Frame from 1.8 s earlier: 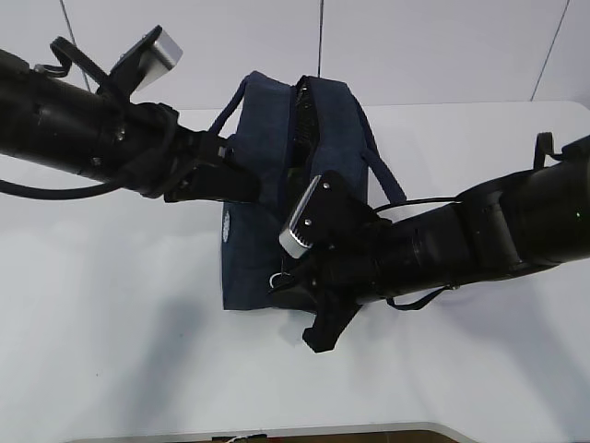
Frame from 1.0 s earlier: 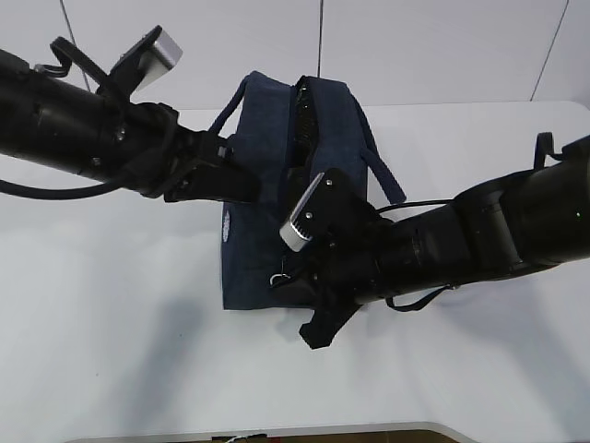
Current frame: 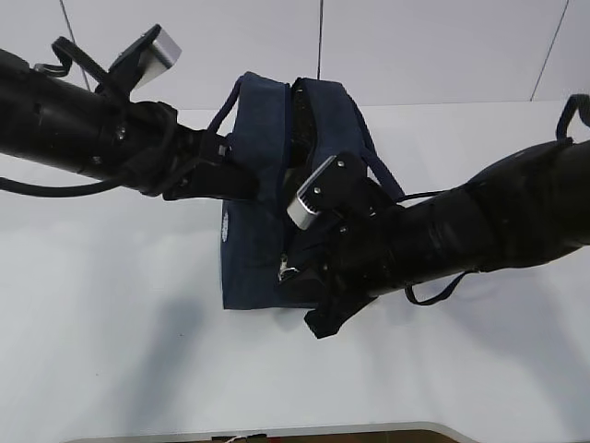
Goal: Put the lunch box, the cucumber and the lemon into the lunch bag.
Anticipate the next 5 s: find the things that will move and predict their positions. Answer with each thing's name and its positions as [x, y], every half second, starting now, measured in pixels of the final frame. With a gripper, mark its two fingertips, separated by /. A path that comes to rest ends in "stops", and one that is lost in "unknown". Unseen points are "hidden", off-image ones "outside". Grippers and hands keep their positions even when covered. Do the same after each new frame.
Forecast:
robot's right gripper: [285, 294]/[285, 294] [288, 299]/[288, 299] [291, 293]/[291, 292] [292, 290]/[293, 290] [293, 281]/[293, 281] [281, 247]/[281, 246] [282, 220]/[282, 220] [283, 176]/[283, 176] [278, 160]/[278, 160] [308, 131]/[308, 131] [291, 108]/[292, 108]

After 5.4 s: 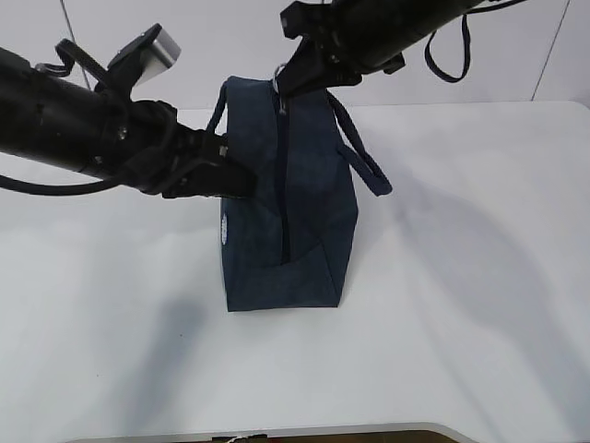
navy lunch bag: [289, 192] [289, 193] [288, 194] [278, 188] [255, 173] [231, 149] [227, 151] [225, 153] [223, 154] stops
robot's left gripper: [249, 184]/[250, 184] [249, 186]/[249, 186] [244, 194]/[245, 194] [234, 197]/[234, 197] [174, 141]/[175, 141] [140, 111]/[141, 112] [140, 111]/[140, 111] [139, 111]/[140, 111] [141, 113]/[141, 113] stops
robot's right gripper: [285, 87]/[286, 87] [279, 61]/[279, 61] [285, 63]/[286, 63] [299, 69]/[300, 69] [329, 86]/[329, 86] [333, 56]/[333, 56] [337, 72]/[337, 72] [333, 94]/[333, 94] [328, 81]/[328, 81] [318, 78]/[318, 78] [326, 98]/[326, 99]

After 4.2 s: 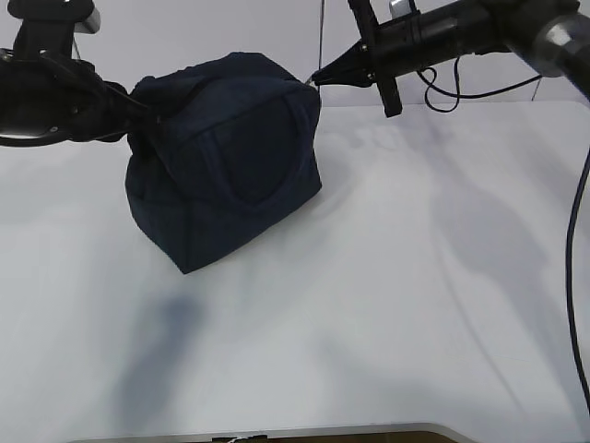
navy lunch bag: [222, 155] [222, 157] [222, 158] [222, 158] [222, 159] [222, 162] [222, 167] [221, 171] [219, 170] [218, 168] [216, 166]
robot's left gripper: [140, 113]/[140, 113] [140, 113]/[141, 113] [143, 116]/[143, 116] [143, 116]/[144, 117] [144, 117]/[144, 117] [145, 118]/[145, 118] [146, 119]/[146, 119] [146, 119]/[147, 119] [146, 119]/[147, 119] [146, 120]/[146, 120] [146, 127]/[147, 127]
robot's right gripper: [318, 80]/[318, 80] [321, 82]/[321, 83] [326, 105]/[327, 105] [320, 96]/[320, 96] [318, 99]/[318, 100] [323, 127]/[323, 128] [321, 150]/[321, 151] [312, 171]/[313, 171] [314, 137]/[314, 137] [300, 102]/[316, 110] [333, 39]/[353, 39]

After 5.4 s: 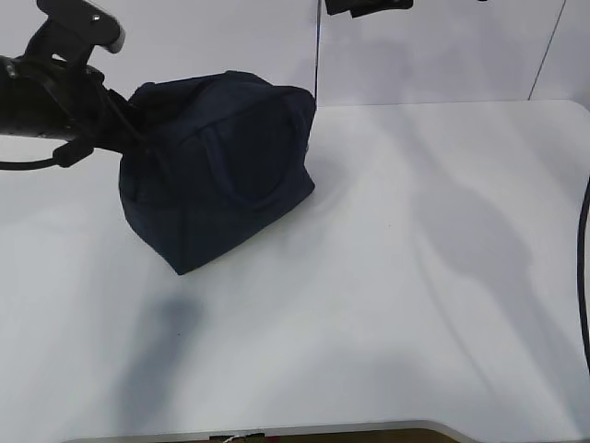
navy lunch bag: [215, 164] [207, 159] [202, 154] stops
robot's left gripper: [138, 114]/[138, 114] [121, 101]/[121, 102] [111, 100]/[133, 112] [98, 69]/[141, 94] [102, 84]/[139, 111] [32, 92]/[50, 142] outside outside outside stops
robot's right gripper: [329, 8]/[350, 11] outside outside outside outside outside outside outside [586, 15]/outside outside outside

